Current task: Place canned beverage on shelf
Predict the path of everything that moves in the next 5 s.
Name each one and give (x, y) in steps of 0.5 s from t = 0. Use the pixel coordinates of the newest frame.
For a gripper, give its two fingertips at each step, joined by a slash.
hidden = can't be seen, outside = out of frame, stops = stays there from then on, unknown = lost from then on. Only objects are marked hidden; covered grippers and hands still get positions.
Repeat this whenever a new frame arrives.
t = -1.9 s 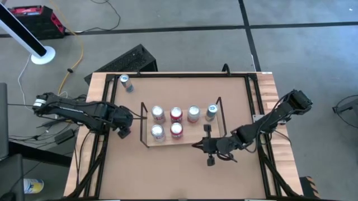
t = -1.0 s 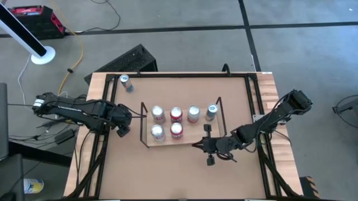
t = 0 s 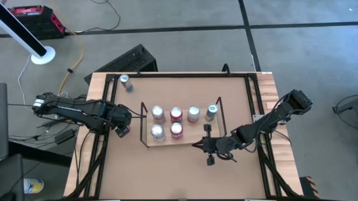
white and pink can: (125, 123) (127, 123) (128, 127) (128, 145) (139, 185) (176, 176) (195, 147) (197, 139) (196, 136) (195, 133) (195, 133)
robot's left gripper: (118, 120)/(123, 127) (120, 116)/(126, 123) (122, 118)/(128, 125) (122, 130)/(126, 139) (137, 174)/(135, 185) (177, 170)/(172, 182) (194, 132)/(193, 143) (193, 125)/(193, 136) stops
robot's right gripper: (192, 145)/(192, 145) (192, 145)/(192, 145) (193, 145)/(193, 145) (194, 149)/(194, 149) (197, 154)/(197, 153) (206, 154)/(206, 153) (212, 156)/(212, 156) (207, 149)/(207, 149) (205, 146)/(205, 145) stops

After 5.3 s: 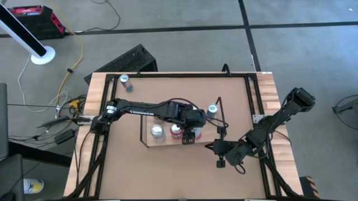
robot's left gripper: (193, 122)/(194, 133) (193, 122)/(193, 133) (192, 122)/(193, 133) (192, 121)/(193, 134) (190, 122)/(191, 136) (167, 116)/(168, 131) (143, 125)/(145, 141) (152, 135)/(149, 151) (146, 122)/(141, 138) (149, 128)/(142, 142) (150, 128)/(145, 142)
robot's right gripper: (205, 146)/(205, 146) (205, 146)/(205, 146) (205, 146)/(205, 146) (205, 146)/(205, 146) (204, 143)/(204, 143) (201, 144)/(201, 143) (199, 147)/(199, 147) (201, 154)/(201, 154) (201, 155)/(201, 155) (202, 151)/(202, 151) (201, 139)/(201, 139)

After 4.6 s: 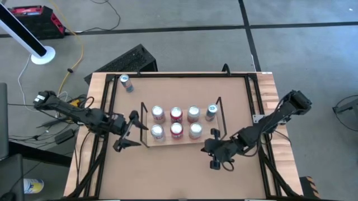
robot's left gripper: (148, 129)/(142, 144) (150, 128)/(145, 142) (150, 127)/(145, 142) (150, 126)/(145, 140) (146, 102)/(148, 116) (132, 73)/(141, 81) (121, 71)/(131, 77) (120, 74)/(130, 79) stops
robot's right gripper: (201, 150)/(201, 150) (201, 137)/(201, 137) (200, 131)/(200, 131) (202, 129)/(202, 129) (197, 151)/(197, 151) stops

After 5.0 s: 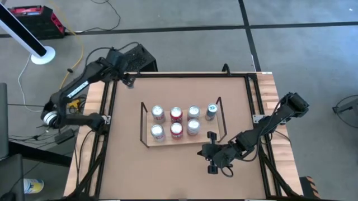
slim silver and blue can: (128, 80) (146, 75) (175, 101) (205, 126) (206, 123) (205, 122) (206, 122) (205, 120) (205, 119) (209, 125) (210, 128)
robot's left gripper: (122, 74)/(129, 78) (134, 69)/(138, 75) (170, 108)/(169, 118) (199, 116)/(199, 125) (203, 115)/(203, 124) (202, 113)/(203, 122) (202, 113)/(203, 122) (203, 113)/(204, 122) (204, 112)/(205, 122) (195, 107)/(196, 120) (164, 107)/(165, 120)
robot's right gripper: (198, 154)/(198, 153) (198, 154)/(198, 153) (215, 159)/(215, 158) (224, 157)/(224, 156) (222, 146)/(223, 145) (211, 131)/(213, 123) (207, 129)/(210, 115) (203, 126)/(206, 112) (202, 125)/(204, 115) (207, 130)/(209, 120) (205, 131)/(205, 121)

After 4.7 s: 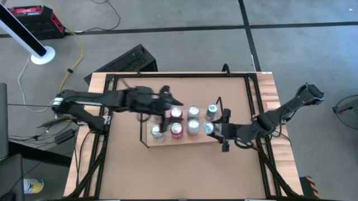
slim silver and blue can: (211, 128) (210, 127) (208, 126) (207, 124) (207, 122) (208, 122) (208, 122) (205, 126) (205, 126) (204, 124) (204, 123)
robot's left gripper: (183, 105)/(183, 118) (157, 109)/(157, 121) (149, 112)/(148, 124) stops
robot's right gripper: (207, 133)/(208, 122) (205, 131)/(205, 121) (204, 131)/(205, 121) (203, 127)/(204, 117) (204, 127)/(205, 117) (205, 127)/(206, 117) (205, 127)/(206, 117) (205, 128)/(206, 117) (206, 123)/(206, 122) (205, 121)/(205, 120) (204, 120)/(205, 115)

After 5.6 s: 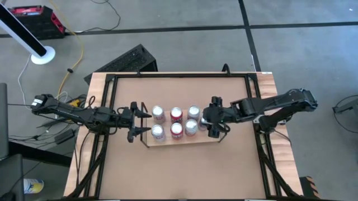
slim silver and blue can: (204, 123) (204, 123) (204, 123) (207, 124) (210, 127) stops
robot's right gripper: (202, 123)/(203, 112) (203, 123)/(204, 113) (203, 124)/(204, 114) (207, 127)/(209, 116) (210, 130)/(212, 120) (211, 133)/(213, 123) (211, 132)/(213, 121) (209, 130)/(211, 120) (210, 132)/(212, 122) (210, 132)/(213, 121) (210, 132)/(213, 119)

